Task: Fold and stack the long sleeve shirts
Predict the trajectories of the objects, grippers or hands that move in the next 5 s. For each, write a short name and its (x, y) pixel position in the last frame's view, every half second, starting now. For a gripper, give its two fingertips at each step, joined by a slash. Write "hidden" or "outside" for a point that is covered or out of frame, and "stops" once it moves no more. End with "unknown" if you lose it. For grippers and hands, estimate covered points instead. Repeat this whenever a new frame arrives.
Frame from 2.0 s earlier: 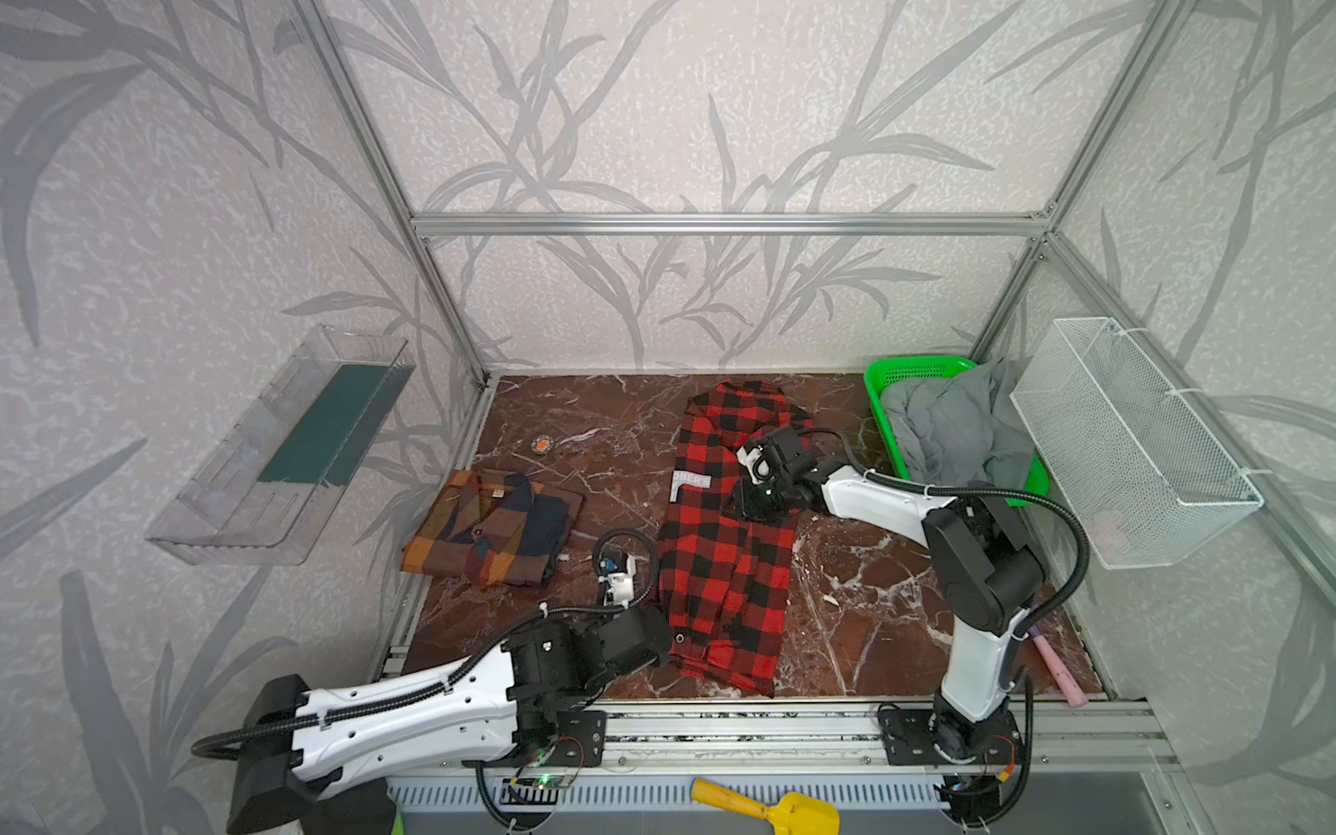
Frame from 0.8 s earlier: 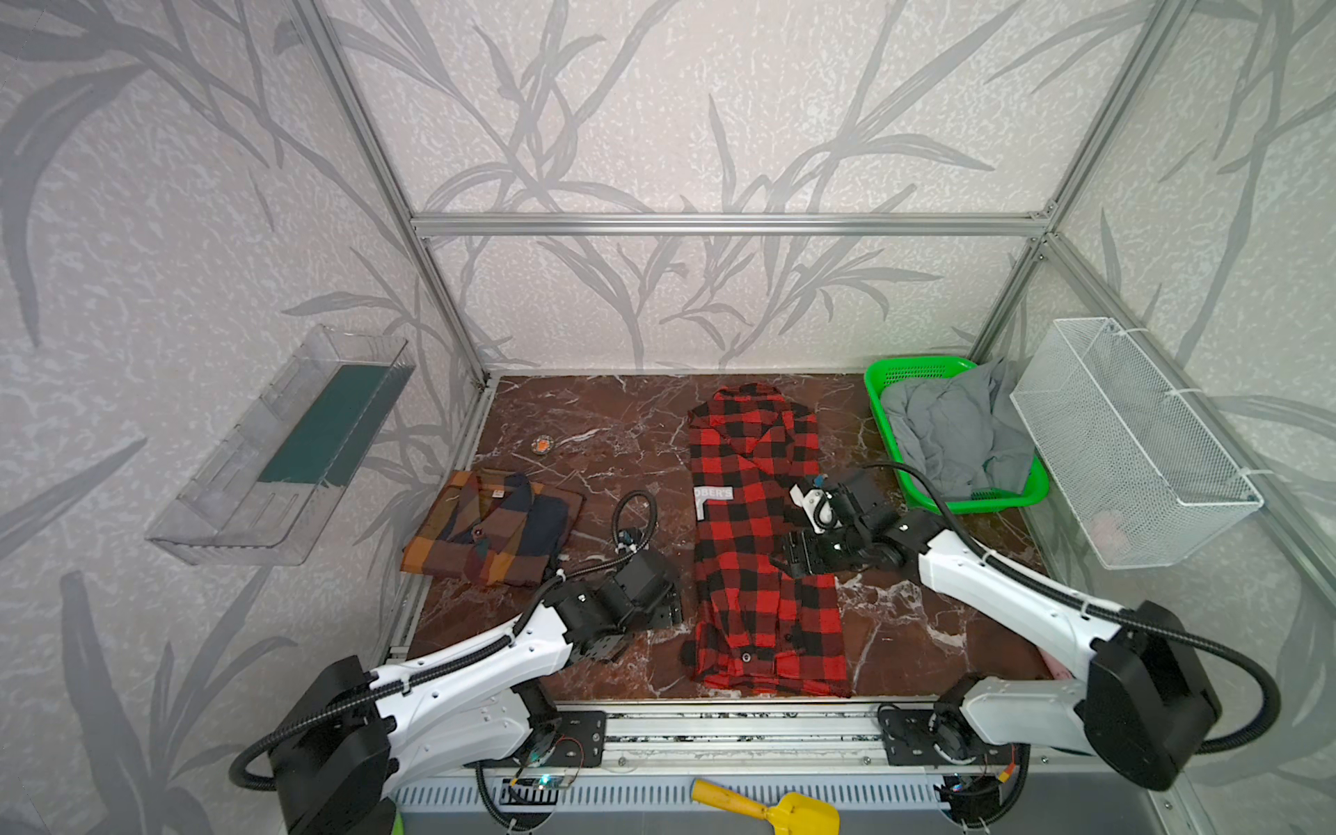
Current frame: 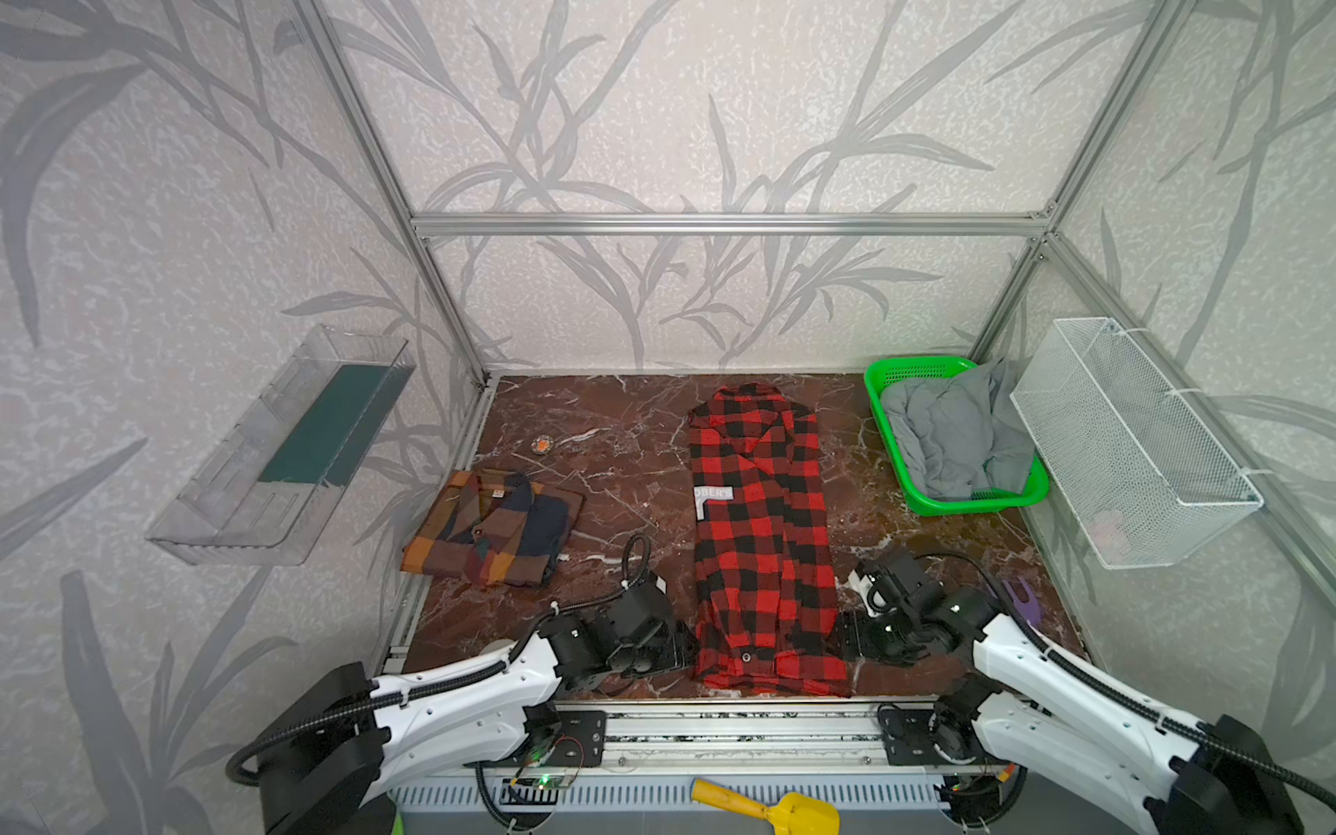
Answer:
red and black plaid shirt: (762, 543) (762, 543) (764, 539) (762, 541) (762, 541) (762, 543) (762, 543) (762, 539) (760, 518) (758, 497) (756, 480)
left gripper: (695, 639)/(691, 666) (697, 653)/(695, 674) (714, 633)/(712, 643) (701, 612)/(698, 626) (690, 620)/(686, 640) (697, 641)/(693, 664) (708, 650)/(705, 666) (715, 650)/(713, 660) (711, 612)/(709, 622) (707, 575)/(705, 583) (709, 539)/(707, 547)
right gripper: (839, 630)/(841, 655) (839, 641)/(841, 662) (835, 635)/(837, 645) (834, 624)/(836, 638) (839, 624)/(841, 646) (839, 635)/(841, 658) (839, 646)/(841, 663) (838, 647)/(840, 657) (834, 604)/(836, 614) (830, 562)/(832, 571) (824, 527)/(826, 535)

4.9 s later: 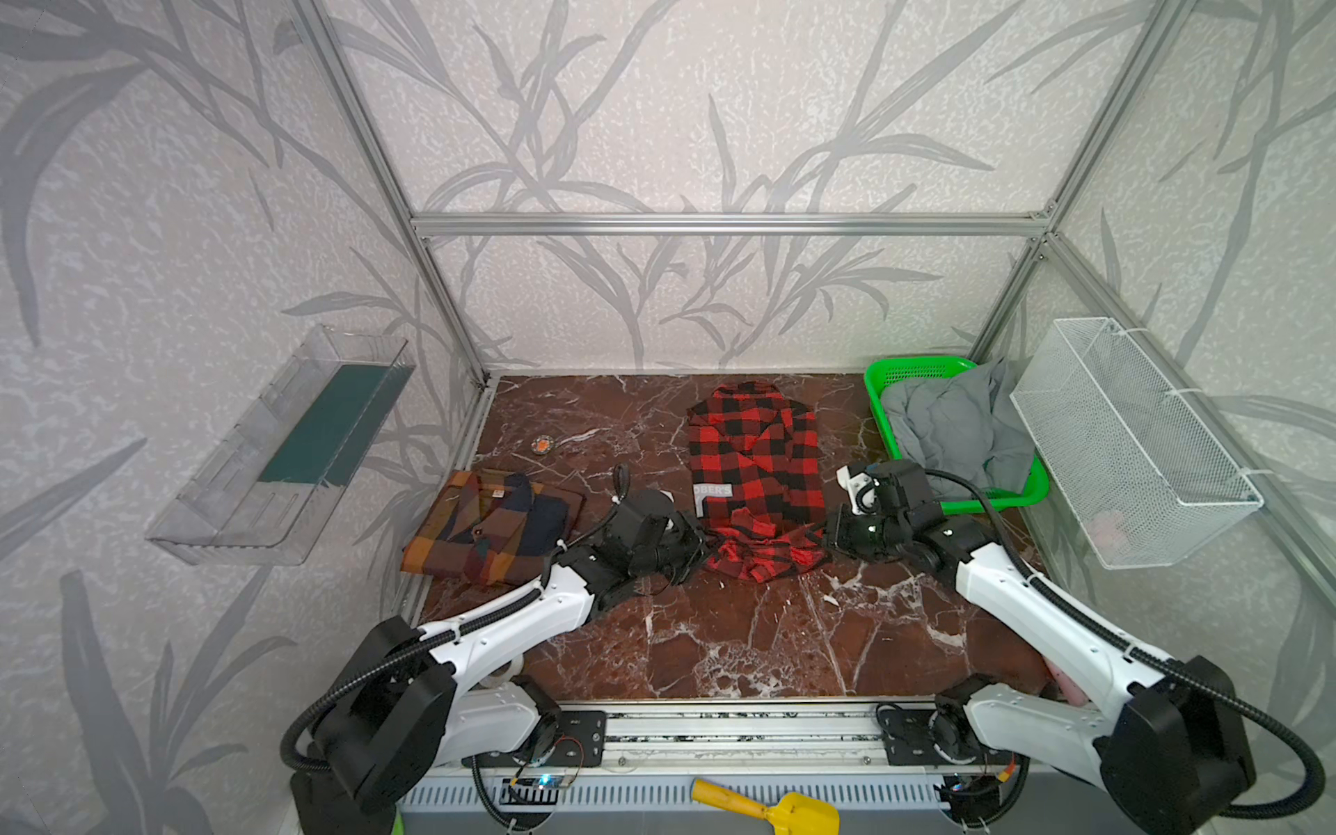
left gripper: (708, 543)/(706, 551) (713, 523)/(711, 532) (715, 508)/(713, 517) (713, 500)/(711, 508) (714, 491)/(712, 499) (707, 464)/(703, 474) (694, 472)/(684, 488) (691, 515)/(677, 532) (704, 509)/(690, 526) (709, 500)/(697, 518) (717, 486)/(704, 502)
right gripper: (825, 530)/(827, 539) (821, 513)/(823, 522) (816, 498)/(819, 507) (812, 487)/(814, 495) (808, 476)/(810, 484) (809, 464)/(811, 472) (808, 450)/(814, 464) (809, 445)/(817, 463) (802, 458)/(812, 477) (780, 453)/(790, 470) (777, 454)/(787, 471)

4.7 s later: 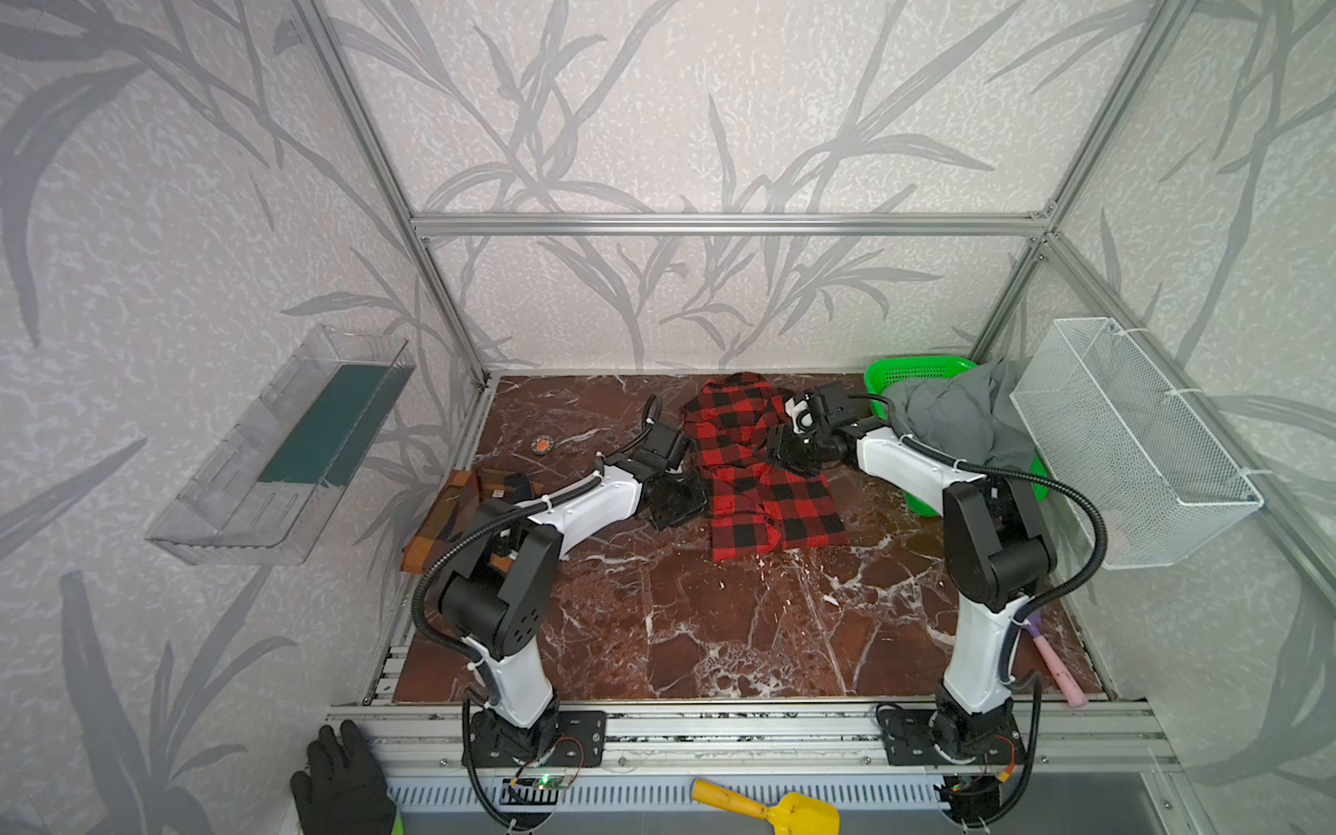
red and black plaid shirt: (760, 470) (760, 470) (760, 470) (760, 470) (760, 470) (760, 470) (760, 470) (754, 498) (754, 541) stops
left gripper: (710, 497)/(699, 516) (722, 478)/(707, 493) (735, 460)/(716, 471) (742, 442)/(719, 451) (729, 428)/(701, 438) (732, 466)/(711, 474) (735, 503)/(720, 509) (706, 473)/(695, 482) (677, 445)/(668, 463) (654, 474)/(644, 493) (666, 508)/(657, 526)
right gripper: (770, 449)/(781, 466) (782, 457)/(791, 474) (794, 465)/(802, 483) (799, 473)/(805, 492) (777, 480)/(783, 499) (794, 496)/(799, 511) (812, 511)/(816, 524) (756, 557)/(761, 568) (718, 574)/(724, 588) (747, 511)/(753, 532) (737, 505)/(744, 521)

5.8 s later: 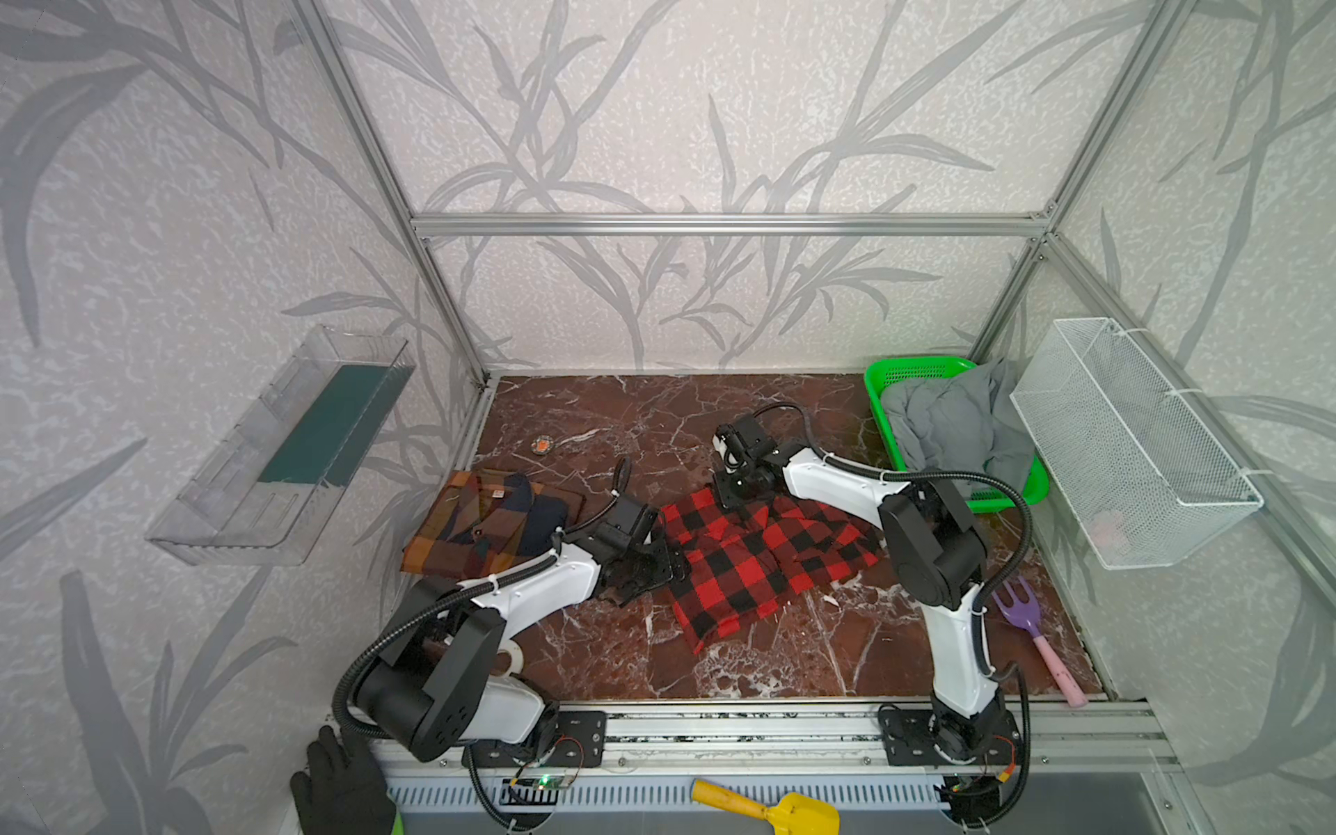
left gripper: (685, 562)/(678, 580) (686, 562)/(682, 580) (684, 563)/(681, 583) (683, 563)/(681, 583) (683, 560)/(683, 580) (683, 558)/(684, 577) (683, 558)/(684, 574) (682, 560)/(682, 572) (679, 566)/(679, 575) (668, 565)/(668, 573) (647, 562)/(640, 569)
right gripper: (720, 495)/(731, 505) (750, 498)/(760, 508) (752, 500)/(762, 514) (744, 505)/(755, 521) (736, 514)/(747, 529) (728, 522)/(740, 537) (725, 527)/(738, 542) (734, 524)/(746, 539) (770, 503)/(780, 519) (793, 498)/(801, 516) (800, 504)/(807, 523)

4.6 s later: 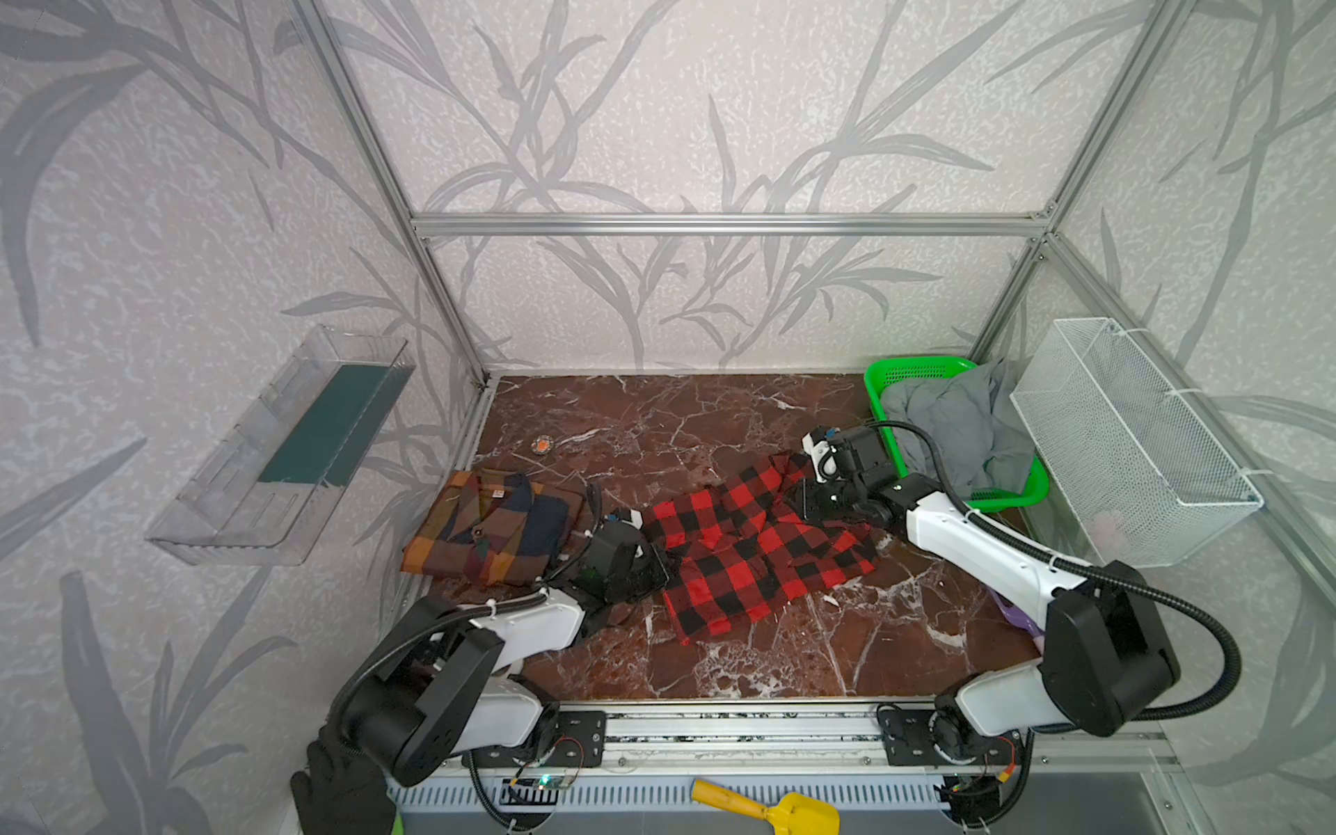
red and black plaid shirt: (751, 547) (731, 557) (708, 572) (704, 571) (707, 568) (710, 563) (718, 562) stops
left gripper: (664, 564)/(664, 572) (643, 562)/(635, 568) (626, 555)/(616, 557) (638, 542)/(628, 544) (677, 530)/(667, 533) (736, 526)/(726, 528) (782, 533)/(772, 536) (787, 541)/(776, 544) (780, 540)/(759, 540) (748, 552)/(719, 550) (674, 597)/(644, 595)
right gripper: (795, 499)/(804, 518) (802, 505)/(808, 524) (804, 524)/(806, 541) (799, 535)/(803, 549) (797, 540)/(801, 552) (796, 542)/(800, 554) (795, 543)/(799, 555) (795, 543)/(799, 555) (795, 542)/(799, 555) (781, 541)/(786, 557) (751, 542)/(758, 560)

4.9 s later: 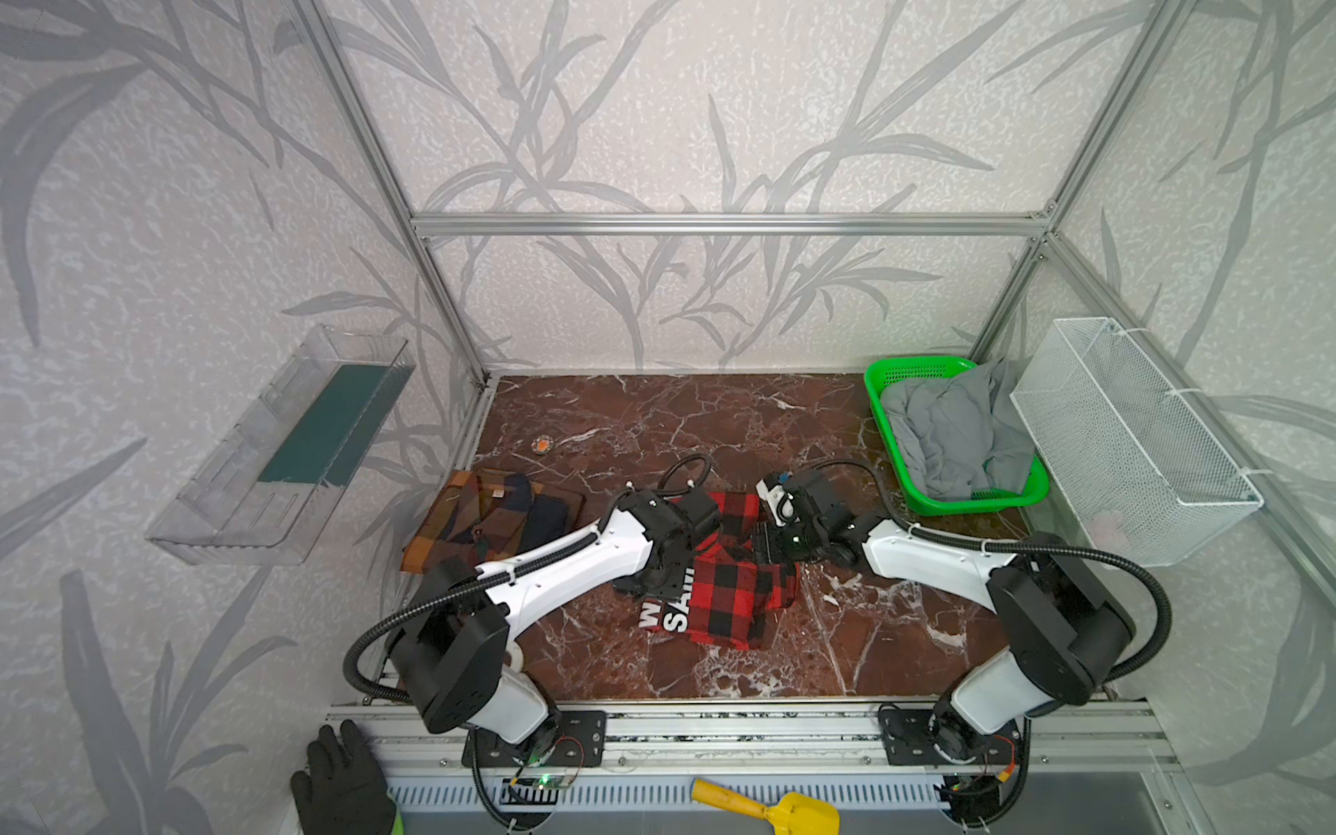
red and black plaid shirt: (722, 570) (722, 570) (727, 565) (745, 560) stops
left gripper: (674, 593)/(645, 591) (670, 612)/(641, 612) (675, 615)/(651, 615) (680, 614)/(660, 614) (694, 600)/(672, 599) (716, 591)/(690, 590) (743, 585)/(716, 584) (770, 578)/(741, 578) (771, 589)/(745, 589) stops
right gripper: (754, 541)/(760, 559) (742, 547)/(750, 561) (751, 542)/(758, 556) (774, 539)/(778, 554) (789, 525)/(793, 543) (794, 506)/(798, 528) (810, 505)/(814, 527) (827, 503)/(831, 526) (824, 549)/(826, 573) (812, 555)/(814, 574) (797, 559)/(799, 574)

